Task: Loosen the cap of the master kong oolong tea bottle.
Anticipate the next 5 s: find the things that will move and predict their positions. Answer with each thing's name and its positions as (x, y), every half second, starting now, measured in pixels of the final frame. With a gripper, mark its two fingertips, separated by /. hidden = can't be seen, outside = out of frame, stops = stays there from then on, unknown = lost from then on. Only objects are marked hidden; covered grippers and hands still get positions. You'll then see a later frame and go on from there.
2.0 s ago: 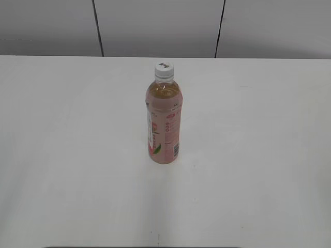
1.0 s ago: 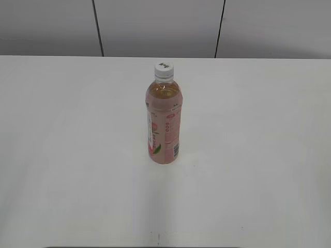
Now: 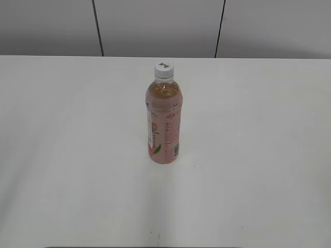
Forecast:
robot's left gripper: outside outside outside (51, 115)/(76, 126) (96, 109)/(120, 125) (123, 134)/(142, 154) (140, 111)/(159, 129) (154, 111)/(172, 128) (163, 100)/(181, 116) (166, 100)/(184, 116) (164, 115)/(181, 131)

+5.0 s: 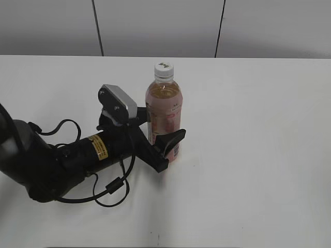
pink-labelled oolong tea bottle: (164, 117) (164, 117) (164, 117) (166, 118) (165, 113) (162, 110) (159, 114) (158, 116) stops
white bottle cap: (164, 69) (164, 69) (164, 69) (170, 72) (176, 63) (178, 63) (178, 69) (178, 73) stops
robot's left gripper: (164, 115)/(181, 131) (163, 107)/(180, 122) (166, 110)/(179, 121) (170, 112)/(182, 124) (170, 102)/(181, 116) (165, 103)/(176, 118) (162, 108)/(173, 122) (161, 109)/(172, 124) stops
robot's right gripper: outside outside outside outside (322, 67)/outside (196, 39)/(222, 51) (180, 48)/(206, 62) (173, 56)/(197, 70) (167, 61)/(190, 75) (167, 68)/(187, 80) (170, 74)/(185, 81)

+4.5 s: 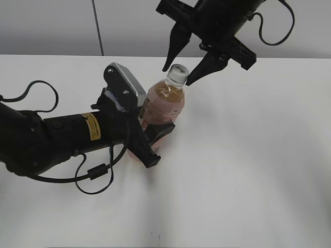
pink-labelled oolong tea bottle: (157, 116) (157, 117) (158, 117) (157, 117) (156, 114) (157, 111) (158, 98) (159, 94) (158, 108) (157, 112) (157, 113)
white bottle cap: (178, 73) (178, 75) (179, 76) (178, 74) (174, 69) (177, 56) (195, 43) (237, 65) (260, 114) (255, 138) (256, 150)
robot's left gripper: (161, 109)/(172, 124) (161, 110)/(172, 124) (162, 111)/(172, 126) (161, 110)/(172, 125) (160, 108)/(171, 123) (161, 105)/(172, 119) (161, 90)/(174, 103) (163, 80)/(177, 92) (161, 106)/(174, 116) stops
robot's right gripper: (167, 68)/(187, 80) (170, 74)/(186, 81) (177, 82)/(186, 77) (181, 83)/(178, 70) (179, 77)/(167, 64) (180, 65)/(168, 51) (188, 48)/(184, 33) (248, 68)/(256, 61) (254, 117)/(263, 111) (250, 148)/(258, 143) (246, 154)/(265, 143)

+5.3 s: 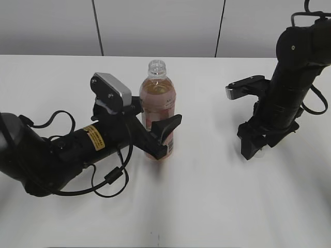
robot's left gripper: (161, 103)/(178, 117) (149, 117)/(167, 131) (137, 115)/(155, 130) (35, 86)/(58, 87) outside/(14, 79) outside outside outside outside stops
robot's right gripper: (248, 157)/(267, 146) (249, 159)/(269, 148) (254, 153)/(275, 144) (269, 146)/(292, 139) (266, 147)/(290, 141) (275, 153)/(301, 149) (311, 152)/outside outside/(233, 57) outside stops

